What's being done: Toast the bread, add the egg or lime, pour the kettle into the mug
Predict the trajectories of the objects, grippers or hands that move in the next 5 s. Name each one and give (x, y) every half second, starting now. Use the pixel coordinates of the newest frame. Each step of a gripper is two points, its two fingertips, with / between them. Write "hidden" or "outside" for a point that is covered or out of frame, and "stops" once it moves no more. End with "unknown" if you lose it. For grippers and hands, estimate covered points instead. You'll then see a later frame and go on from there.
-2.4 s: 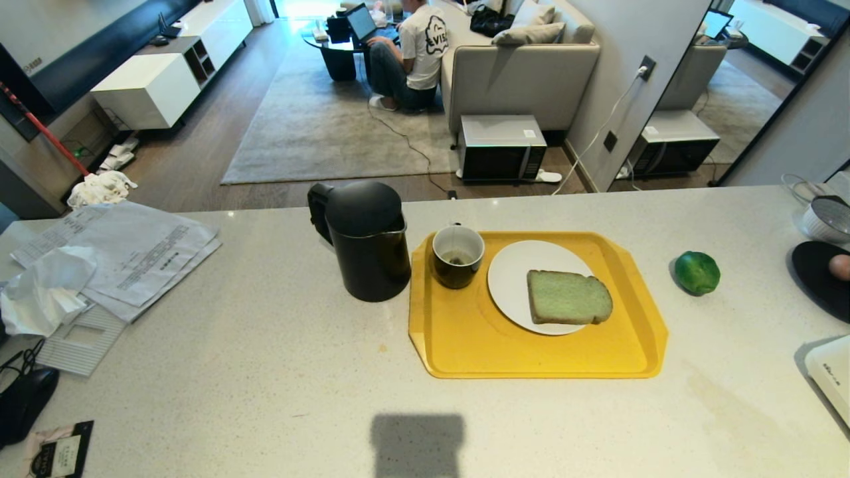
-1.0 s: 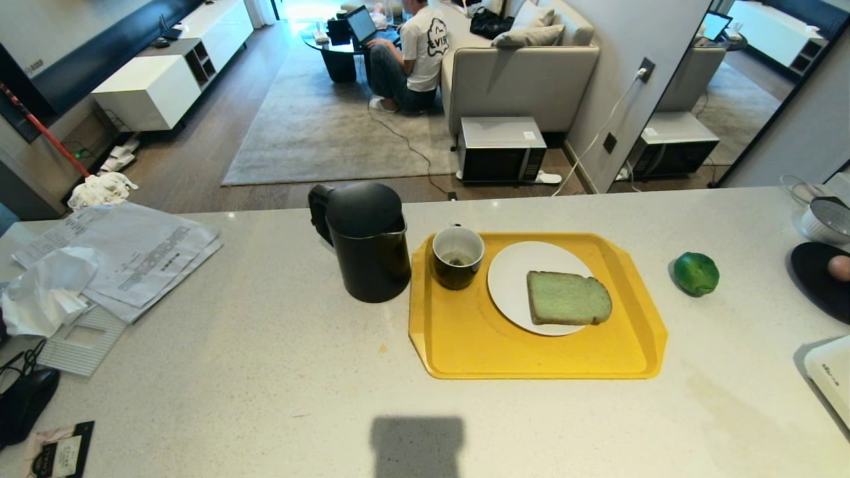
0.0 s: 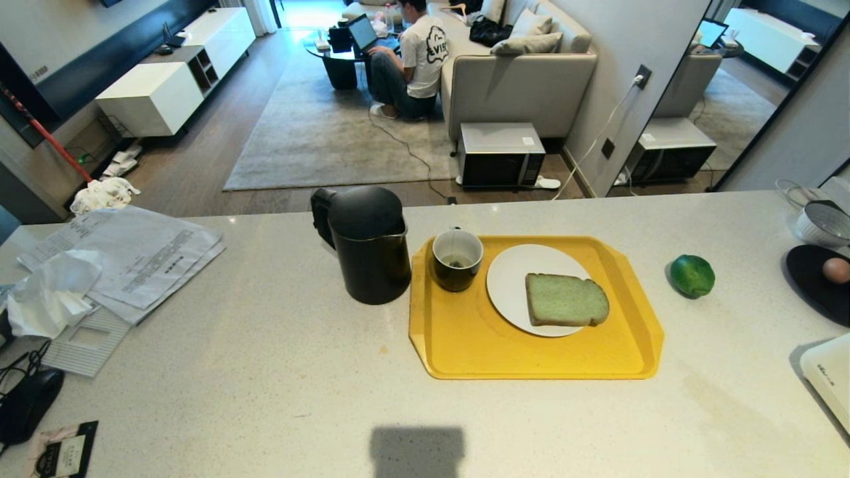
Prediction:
brown egg: hidden hidden hidden hidden hidden hidden hidden hidden hidden (742, 348) (626, 292)

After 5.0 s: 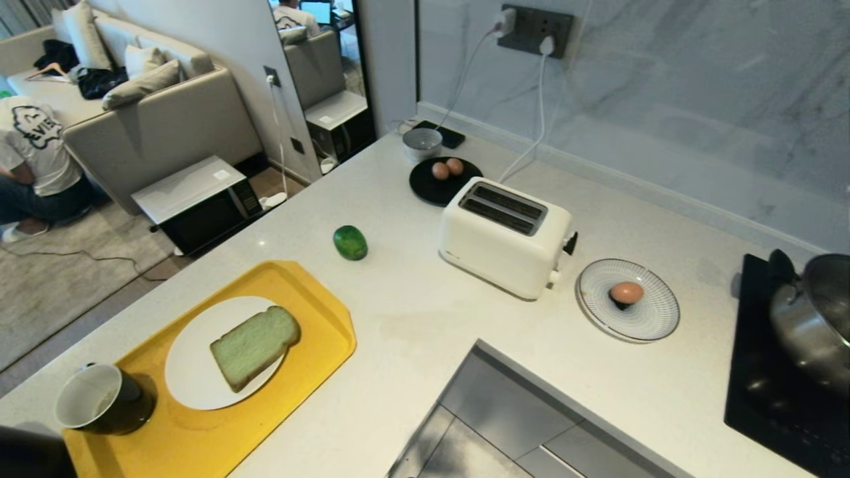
brown egg: (626, 292) (563, 272) (556, 270) (557, 274) (564, 290) stops
robot's right gripper: outside outside outside outside outside outside outside (840, 461)/(841, 460) (716, 423)/(716, 422) (639, 361)/(640, 360) (635, 353)/(635, 352)

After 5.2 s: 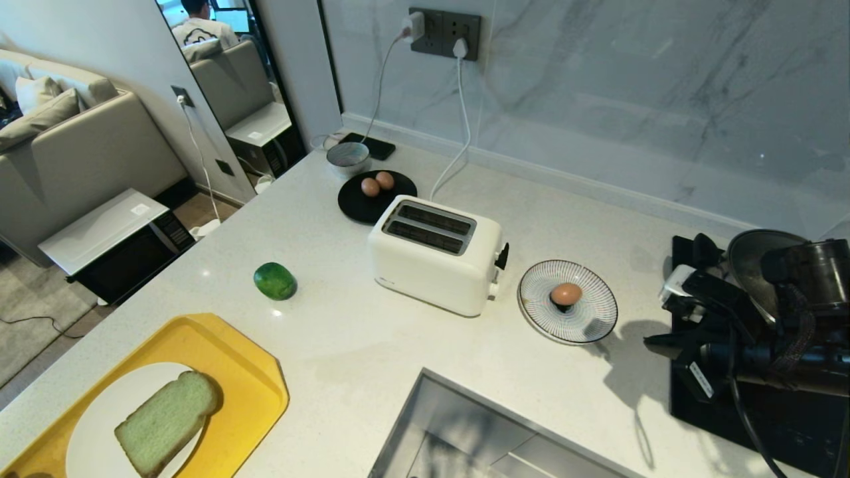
robot's right gripper: (649, 348)/(650, 348) (685, 367)/(686, 366) (676, 355)/(676, 354) (644, 325)/(656, 298) (630, 316)/(634, 269) (613, 301)/(610, 250) (609, 307)/(600, 254) (601, 319)/(588, 268) (591, 319)/(579, 270) (583, 322)/(572, 273) (577, 323)/(567, 275)

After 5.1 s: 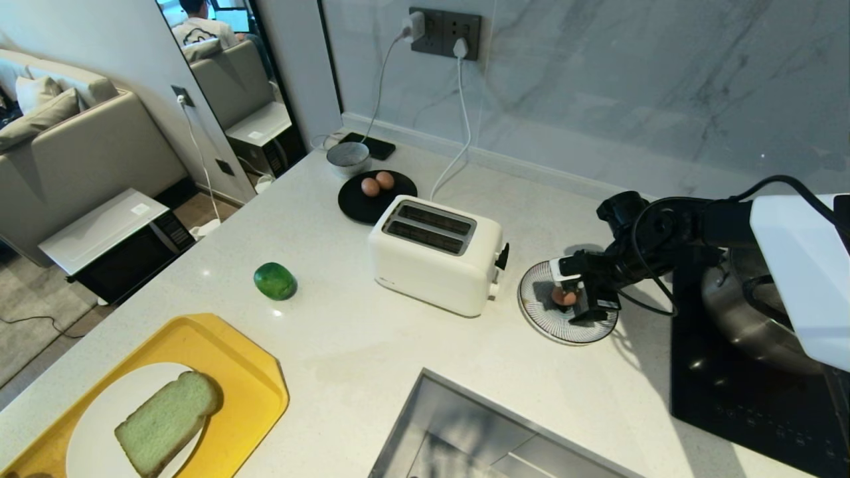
brown egg: (566, 293) (566, 293) (566, 293) (567, 296) (584, 278) (630, 250) (724, 212) hidden hidden hidden hidden
robot's right gripper: (577, 324)/(566, 276) (576, 326)/(566, 278) (572, 318)/(565, 286) (572, 313)/(568, 293) (582, 303)/(578, 282) (615, 271)/(617, 248) (706, 241)/(721, 215) (848, 211)/outside outside outside outside

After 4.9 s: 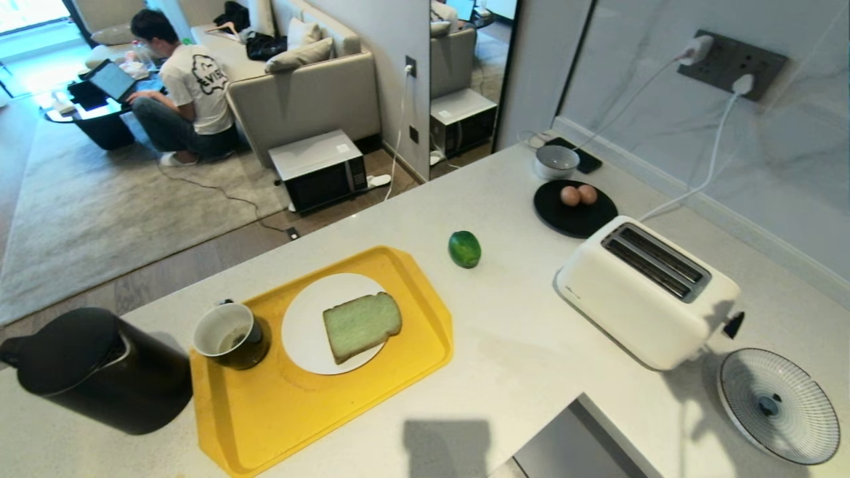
brown egg: hidden hidden hidden (807, 260) (756, 247) (658, 238) hidden hidden hidden hidden hidden
robot's right gripper: outside outside outside (804, 286)/(842, 270) (755, 277)/(788, 257) (639, 254)/(664, 238) (588, 279)/(608, 263) (561, 293)/(579, 278) (543, 307)/(559, 291) (531, 320)/(545, 303) (524, 315)/(539, 299)

